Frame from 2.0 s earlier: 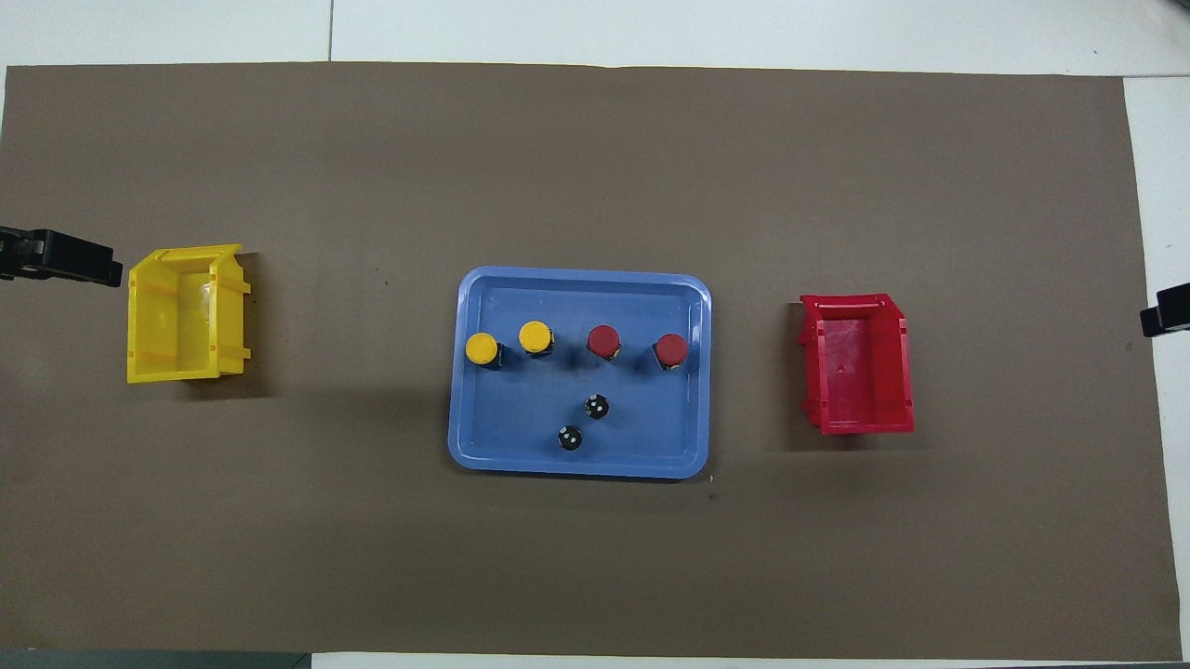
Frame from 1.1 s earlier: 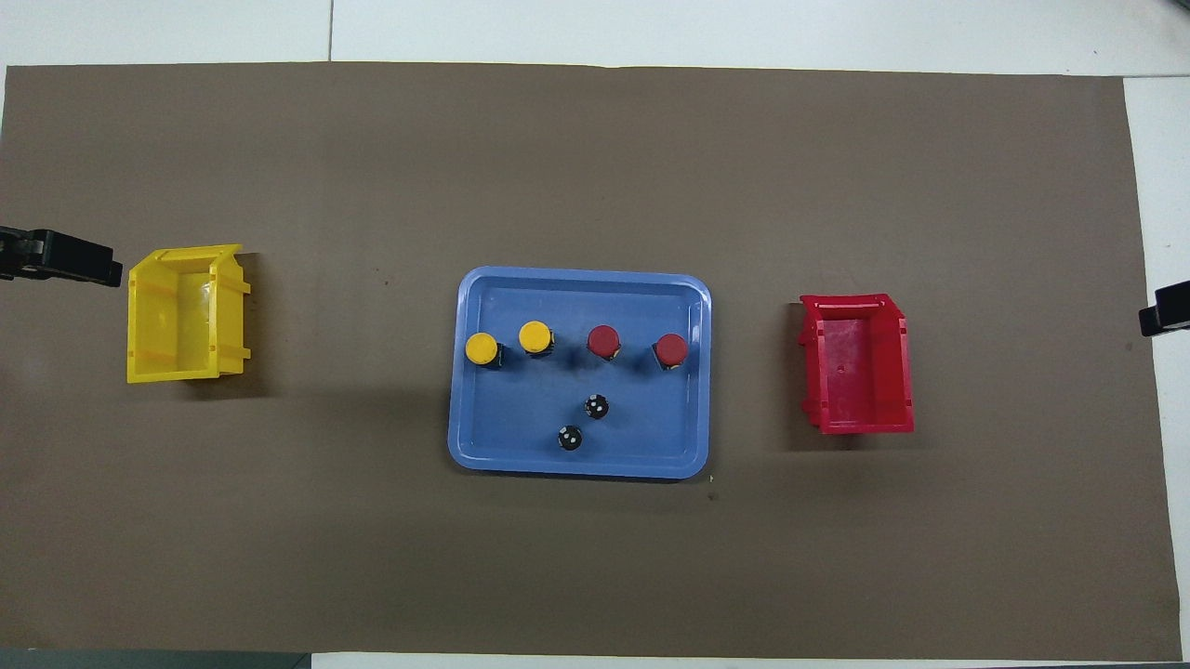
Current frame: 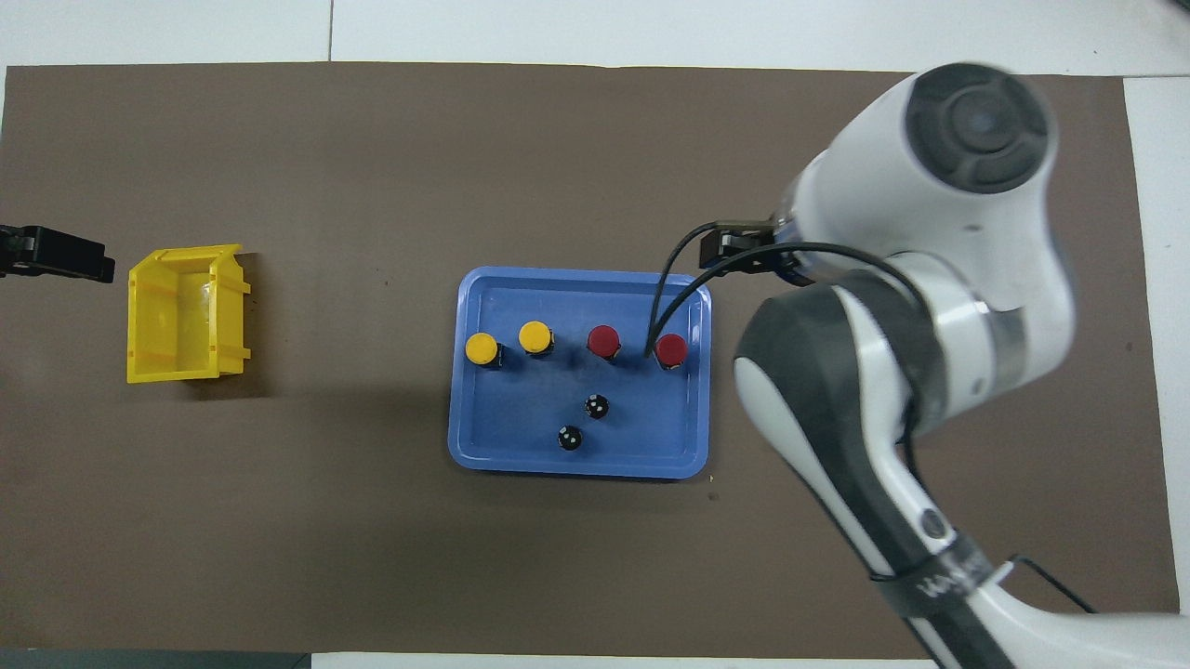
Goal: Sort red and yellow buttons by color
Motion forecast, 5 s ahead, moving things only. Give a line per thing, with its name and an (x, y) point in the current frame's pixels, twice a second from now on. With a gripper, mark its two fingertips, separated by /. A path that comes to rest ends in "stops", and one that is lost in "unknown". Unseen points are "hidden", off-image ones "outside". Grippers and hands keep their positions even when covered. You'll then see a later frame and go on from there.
robot's left gripper: (99, 268)/outside (98, 267)/outside (106, 269)/(6, 264) (107, 273)/(9, 269) (107, 271)/(7, 267) (226, 265)/(132, 261) (424, 291)/(357, 293) (486, 329)/(428, 329) (501, 348)/(445, 347) (490, 345)/(460, 346) (398, 334)/(365, 333)
robot's right gripper: (795, 274)/(713, 268) (731, 319)/(659, 318) (712, 342)/(653, 343) (702, 345)/(646, 347) (697, 344)/(652, 346) (690, 341)/(660, 342) (820, 319)/(786, 321) (899, 338)/(866, 344) (893, 361)/(862, 367) (882, 378)/(852, 384) (880, 387)/(850, 393)

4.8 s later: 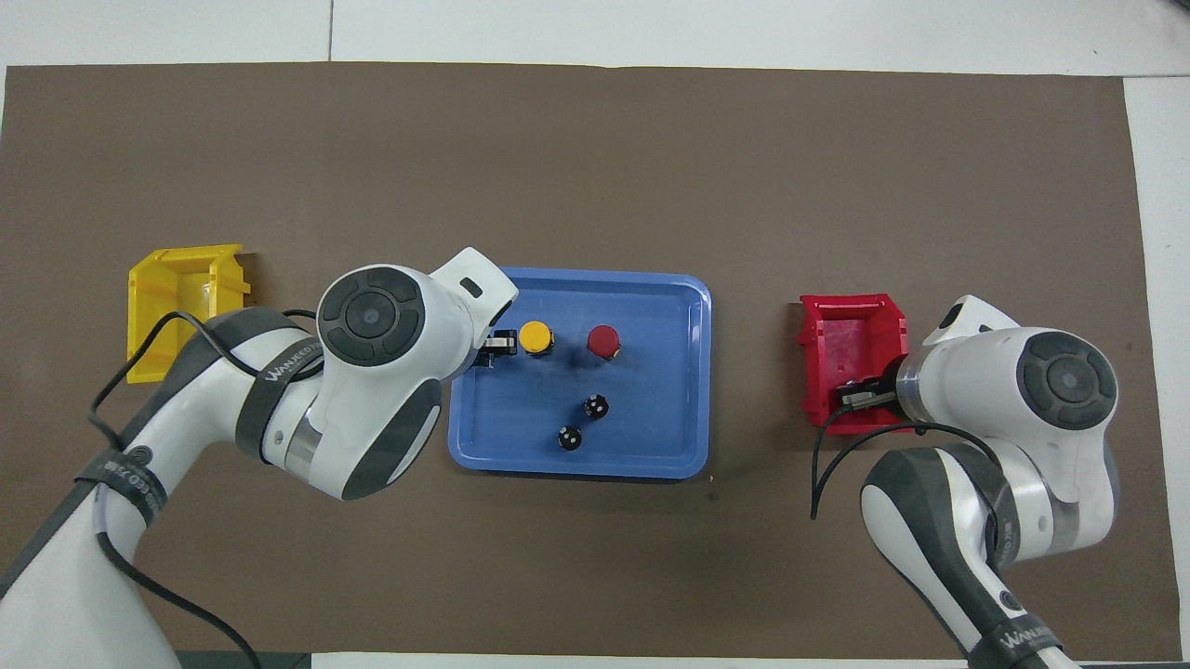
yellow button: hidden (279, 327) (157, 315) (165, 328) (178, 342) (178, 342) (178, 342) hidden hidden (178, 342) (178, 342)
robot's left gripper: (480, 345)/(450, 347) (215, 309)/(179, 306) (136, 304)/(101, 299) (160, 318)/(129, 313) (175, 334)/(144, 329) (179, 332)/(128, 324) (186, 294)/(104, 284) (371, 296)/(290, 292) (516, 300)/(442, 305) (558, 321)/(492, 326) (547, 320)/(520, 326)
robot's right gripper: (880, 384)/(850, 390) (880, 388)/(850, 394) (885, 386)/(845, 394) (866, 316)/(808, 327) (641, 314)/(585, 314) (629, 334)/(577, 334) (625, 342)/(578, 343) (621, 337)/(591, 337) (769, 280)/(734, 281) (900, 292)/(866, 296) (880, 310)/(849, 313)

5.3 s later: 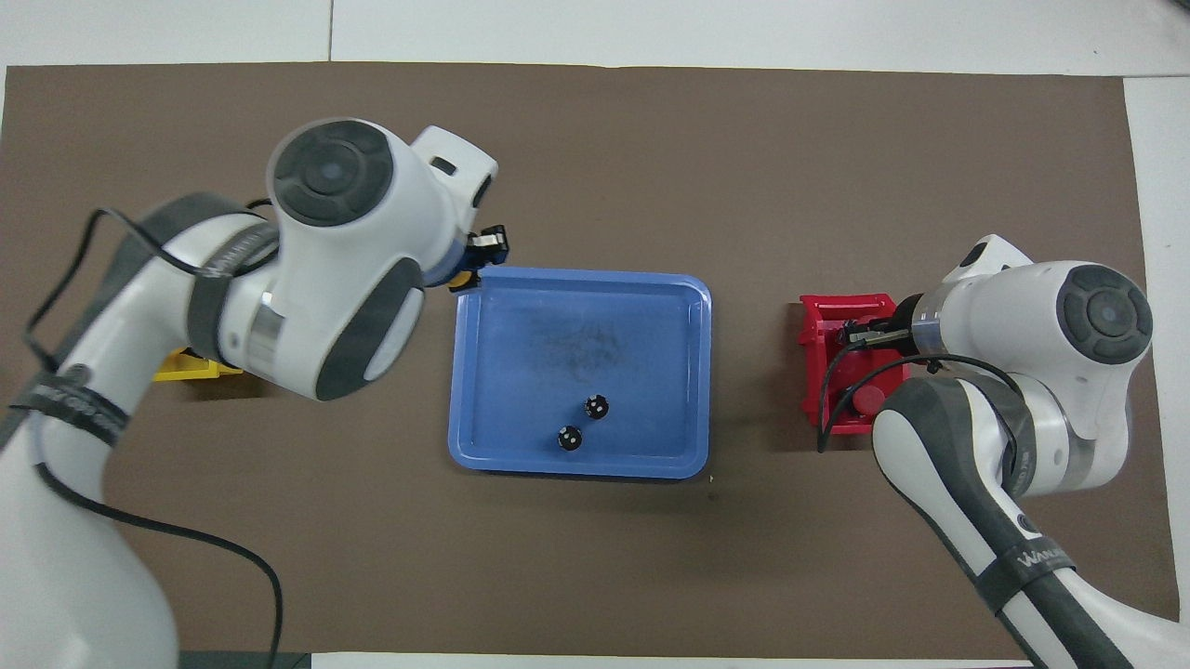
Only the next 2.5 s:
yellow button: (463, 275) (214, 243) (134, 251) (163, 266) (178, 280) (182, 286)
robot's left gripper: (472, 265)/(441, 273) (171, 221)/(137, 222) (153, 243)/(121, 243) (169, 255)/(139, 255) (187, 280)/(159, 280) (194, 277)/(153, 277)
robot's right gripper: (881, 329)/(852, 333) (876, 332)/(847, 336) (869, 333)/(840, 337) (880, 335)/(834, 344) (948, 327)/(871, 337) (1169, 335)/(1069, 329)

